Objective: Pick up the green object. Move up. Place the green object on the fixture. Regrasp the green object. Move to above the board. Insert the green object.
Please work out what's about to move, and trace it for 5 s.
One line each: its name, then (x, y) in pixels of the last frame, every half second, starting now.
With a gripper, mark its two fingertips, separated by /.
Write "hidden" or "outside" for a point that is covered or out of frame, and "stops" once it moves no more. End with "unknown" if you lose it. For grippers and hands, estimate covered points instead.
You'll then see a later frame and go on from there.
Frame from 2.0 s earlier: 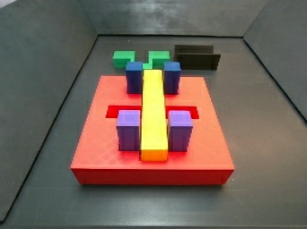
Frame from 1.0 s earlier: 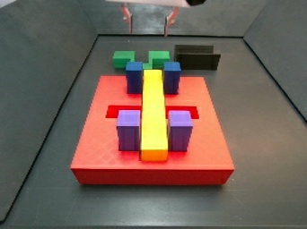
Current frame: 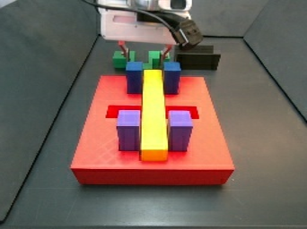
green arch-shaped block: (141, 61) (141, 61) (141, 61) (143, 60) (144, 57) (143, 56) (144, 49) (141, 42) (146, 39) (151, 20) hidden
gripper: (159, 66)/(129, 64) (158, 73)/(128, 72) (156, 73)/(127, 72) (149, 71)/(136, 70) (151, 68)/(137, 68) (150, 66)/(136, 66) (151, 57)/(137, 57) (149, 51)/(135, 50) (152, 49)/(138, 49) (156, 29)/(141, 31) (169, 2)/(154, 5)

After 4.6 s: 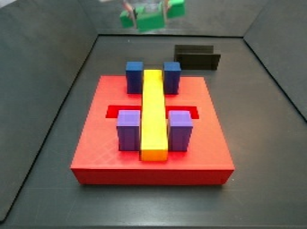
green arch-shaped block: (152, 16) hidden hidden hidden (181, 0) (186, 0) (189, 0) (194, 6) (198, 11) (201, 18) (201, 29)
gripper: (158, 22)/(143, 25) outside outside outside outside outside outside outside outside (216, 7)/(200, 7) (217, 26)/(202, 26)

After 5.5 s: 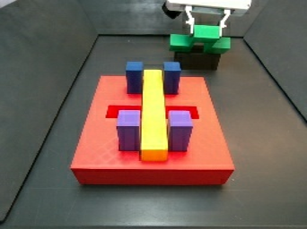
green arch-shaped block: (201, 40) (199, 40) (199, 42) (199, 44) (197, 47) stops
gripper: (213, 36)/(198, 35) (210, 37)/(196, 36) (211, 38)/(196, 37) (210, 41)/(196, 40) (218, 40)/(187, 38) (231, 15)/(194, 21) outside/(202, 10) outside/(210, 2) outside outside outside

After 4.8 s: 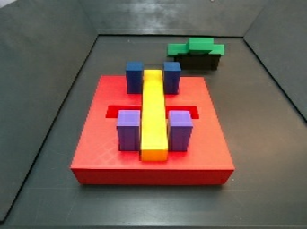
gripper: outside outside outside outside (252, 1)/(211, 5) (239, 25)/(205, 32) (232, 19)/(197, 22) (226, 33)/(192, 35) (221, 32)/(189, 32) (218, 40)/(187, 37) (214, 48)/(184, 44)

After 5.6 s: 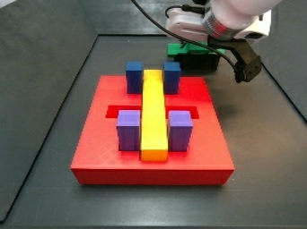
green arch-shaped block: (197, 48) (195, 46) (194, 45) (192, 41) (194, 21) hidden hidden hidden hidden (171, 0) (179, 4)
gripper: (211, 49)/(183, 45) (203, 48)/(190, 46) (203, 47)/(190, 45) (201, 47)/(188, 45) (204, 27)/(190, 25) outside outside outside outside outside outside

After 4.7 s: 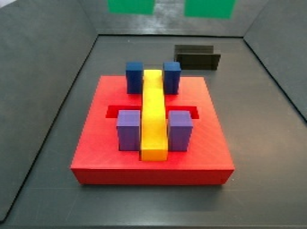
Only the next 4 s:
green arch-shaped block: (171, 0) (181, 13) (178, 43) (168, 56) (165, 67) (162, 76) (160, 76) (159, 75) (153, 77)
gripper: outside outside (191, 21)/(163, 23) (182, 35)/(155, 38) (177, 50)/(152, 52) (175, 59)/(150, 61) (173, 61)/(147, 63) (173, 59)/(148, 60) (164, 63)/(139, 64)

